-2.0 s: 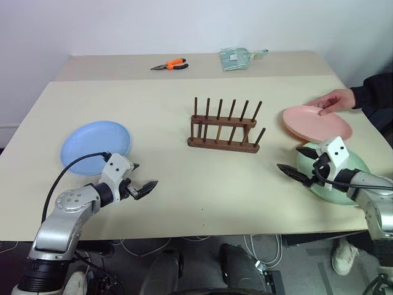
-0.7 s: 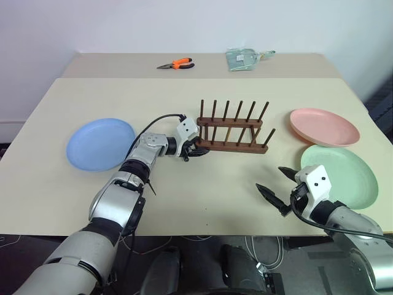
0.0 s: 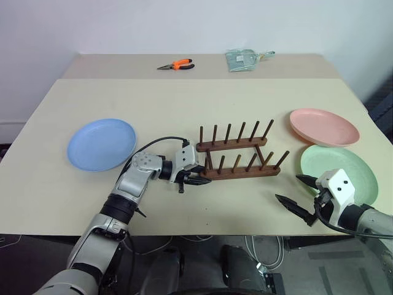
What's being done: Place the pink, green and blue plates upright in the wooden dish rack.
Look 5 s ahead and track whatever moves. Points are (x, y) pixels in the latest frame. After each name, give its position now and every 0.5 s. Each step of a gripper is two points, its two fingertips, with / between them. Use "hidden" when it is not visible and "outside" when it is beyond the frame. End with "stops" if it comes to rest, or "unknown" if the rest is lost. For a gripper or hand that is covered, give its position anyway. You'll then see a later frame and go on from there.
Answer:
wooden dish rack: (239, 154) (237, 144) (234, 134) (231, 126) (229, 124) (228, 124) (230, 124) stops
pink plate: (324, 127) (322, 127) (320, 126) (319, 125) (317, 124) (315, 106) (301, 81) (284, 95) (271, 104) stops
green plate: (339, 176) (338, 175) (336, 174) (335, 173) (333, 172) (334, 171) (335, 173) (339, 175) (341, 176) (343, 173) (300, 121)
left gripper: (212, 180)/(208, 170) (211, 171)/(207, 164) (210, 161)/(206, 157) (198, 151)/(196, 149) (211, 157)/(209, 154) (210, 161)/(207, 158) (210, 160)/(207, 157) (213, 160)/(210, 157) (219, 164)/(216, 162) (228, 170)/(226, 167) (209, 160)/(207, 158)
right gripper: (274, 194)/(295, 175) (269, 175)/(283, 163) (264, 157)/(271, 152) (266, 148)/(278, 139) (313, 140)/(322, 132) (314, 131)/(320, 125) (300, 102)/(311, 96) (293, 99)/(308, 90) (306, 121)/(323, 110) (303, 180)/(322, 173) (281, 123)/(289, 117)

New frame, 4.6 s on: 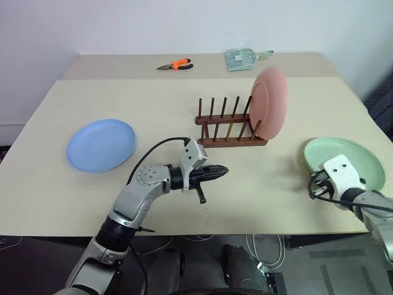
green plate: (345, 167) (289, 109) (233, 51) (234, 91) (235, 103) (236, 103) (236, 103) (233, 102) stops
blue plate: (101, 146) (101, 145) (101, 144) (95, 147) (95, 147) (95, 147) (131, 119) (172, 85) (174, 76) (181, 59) (193, 69)
left gripper: (229, 170)/(227, 167) (204, 157)/(202, 155) (179, 145)/(177, 143) (182, 145)/(179, 143) (175, 144)/(173, 143) (56, 149)/(44, 145) (91, 122)/(81, 122) (135, 80)/(131, 82) (121, 52)/(116, 55) (129, 101)/(118, 99) (167, 158)/(154, 150)
right gripper: (316, 176)/(324, 167) (272, 109)/(280, 104) (229, 42)/(235, 42) (233, 66)/(241, 65) (244, 52)/(265, 41) (187, 130)/(199, 93) (178, 139)/(184, 103) (174, 142)/(176, 107) (174, 124)/(173, 116) (178, 82)/(182, 81) (187, 70)/(194, 70)

